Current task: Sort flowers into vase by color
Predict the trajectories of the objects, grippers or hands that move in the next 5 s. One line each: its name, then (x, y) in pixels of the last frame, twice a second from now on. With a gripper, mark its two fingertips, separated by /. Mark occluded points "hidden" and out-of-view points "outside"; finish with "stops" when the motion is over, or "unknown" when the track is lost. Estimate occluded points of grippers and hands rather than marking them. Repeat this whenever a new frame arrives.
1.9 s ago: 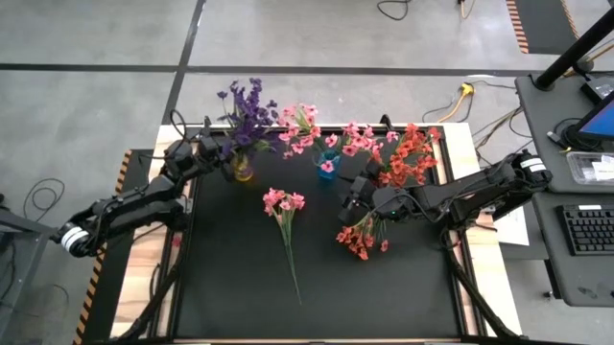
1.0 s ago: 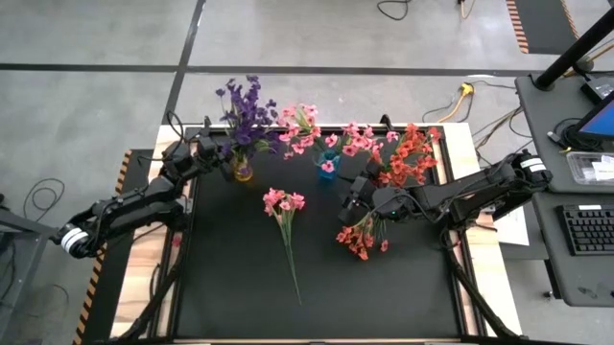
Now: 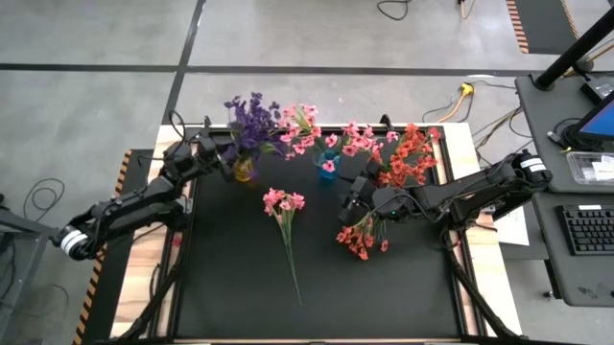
left gripper: (241, 138)/(245, 161) (239, 134)/(241, 158) (229, 132)/(229, 157) (219, 129)/(216, 156) (206, 148)/(203, 163) (206, 157)/(202, 171) (226, 152)/(230, 173) (247, 185)/(245, 202) (260, 209)/(255, 223) (267, 219)/(263, 233) (272, 229)/(269, 242)
right gripper: (340, 196)/(349, 215) (340, 196)/(349, 215) (341, 201)/(353, 219) (342, 206)/(356, 223) (344, 207)/(358, 225) (347, 209)/(361, 226) (350, 204)/(362, 224) (348, 204)/(361, 224) (343, 218)/(358, 232) (346, 228)/(361, 238) (355, 230)/(369, 240)

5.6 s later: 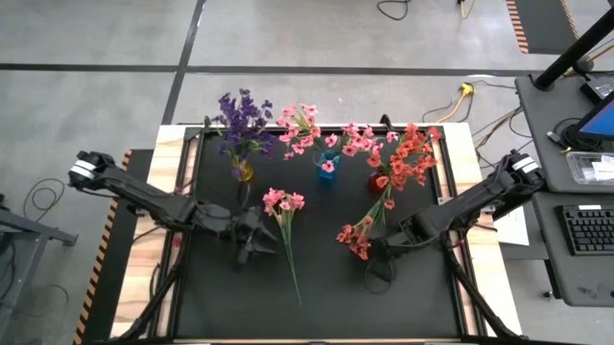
orange flower bunch: (367, 224) (367, 224) (367, 224) (368, 225) (369, 226) (370, 228) (349, 226) (336, 225) (334, 226) (332, 227) (330, 229)
right gripper: (366, 233)/(378, 242) (366, 229)/(378, 238) (367, 225)/(379, 234) (368, 223)/(378, 230) (369, 223)/(376, 228) (371, 223)/(375, 226) (362, 224)/(363, 226) (355, 225)/(356, 228) (352, 225)/(352, 228) (347, 227)/(348, 230) (342, 232)/(343, 235)

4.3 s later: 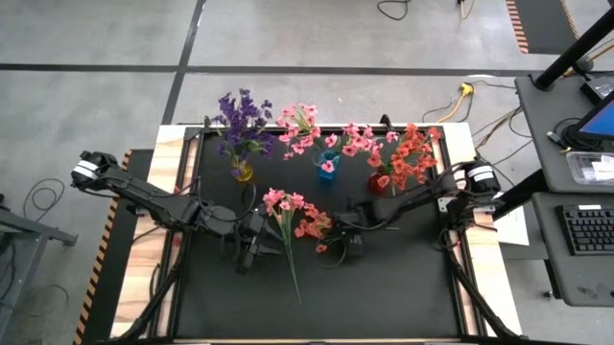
orange flower bunch: (334, 226) (330, 228) (329, 231) (332, 225) (345, 242) (359, 260) (356, 258) (357, 264) (356, 259) (360, 251) (380, 243)
left gripper: (285, 243)/(281, 254) (285, 243)/(281, 254) (286, 242)/(283, 254) (298, 244)/(296, 259) (319, 253)/(318, 268) (340, 263)/(339, 278) (339, 259)/(339, 265) (336, 250)/(336, 254) (336, 249)/(336, 252) (337, 247)/(337, 250) (336, 238)/(336, 241)
right gripper: (349, 225)/(350, 228) (343, 230)/(344, 233) (340, 236)/(341, 239) (344, 237)/(344, 241) (347, 248)/(347, 251) (349, 259)/(349, 262) (352, 257)/(352, 262) (352, 258)/(352, 263) (350, 253)/(350, 263) (350, 245)/(348, 259) (359, 235)/(352, 250)

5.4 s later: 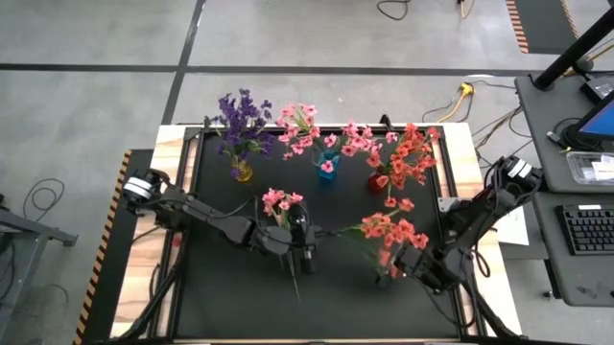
orange flower bunch: (379, 236) (379, 233) (380, 231) (388, 213) (402, 185) (409, 165) (403, 159) (398, 153) (393, 151) stops
left gripper: (336, 232)/(336, 235) (337, 233)/(337, 236) (337, 234)/(337, 237) (325, 228)/(326, 235) (304, 218)/(308, 230) (291, 211)/(296, 227) (289, 210)/(293, 226) stops
right gripper: (370, 239)/(362, 255) (361, 237)/(355, 248) (352, 236)/(349, 241) (359, 219)/(357, 222) (376, 192)/(374, 194) (386, 174)/(384, 176) (386, 170)/(383, 172) (386, 166)/(383, 168) stops

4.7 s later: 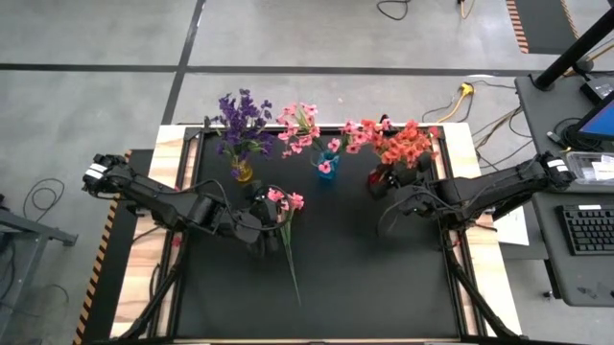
left gripper: (286, 208)/(291, 224) (286, 208)/(291, 224) (286, 208)/(291, 224) (286, 208)/(291, 224) (286, 208)/(291, 224) (286, 208)/(291, 224) (286, 208)/(291, 225) (288, 209)/(293, 227) (295, 211)/(300, 231) (306, 212)/(311, 235) (319, 208)/(325, 230)
right gripper: (385, 163)/(382, 166) (385, 163)/(382, 166) (385, 163)/(382, 166) (386, 163)/(383, 166) (387, 163)/(384, 166) (388, 163)/(385, 166) (387, 159)/(385, 162) (387, 158)/(384, 161) (387, 157)/(384, 160) (390, 155)/(387, 158) (394, 153)/(392, 157)

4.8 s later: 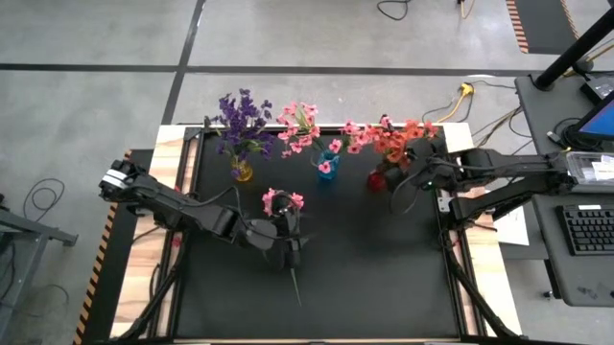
orange flower bunch: (398, 149) (399, 151) (400, 153) (401, 158) (401, 161) (406, 170) (415, 183) stops
left gripper: (311, 211)/(316, 235) (331, 203)/(340, 222) (342, 196)/(353, 214) (350, 195)/(369, 210) (361, 179)/(379, 195) (370, 167)/(384, 183) (372, 178)/(383, 195) (363, 201)/(372, 224) (336, 225)/(339, 256) (305, 246)/(313, 276) (291, 250)/(305, 278)
right gripper: (392, 153)/(390, 157) (397, 152)/(395, 156) (401, 153)/(399, 157) (404, 151)/(402, 159) (409, 147)/(402, 160) (412, 144)/(402, 160) (411, 144)/(402, 160) (408, 146)/(401, 164) (401, 153)/(397, 173) (389, 166)/(388, 189) (382, 172)/(381, 195)

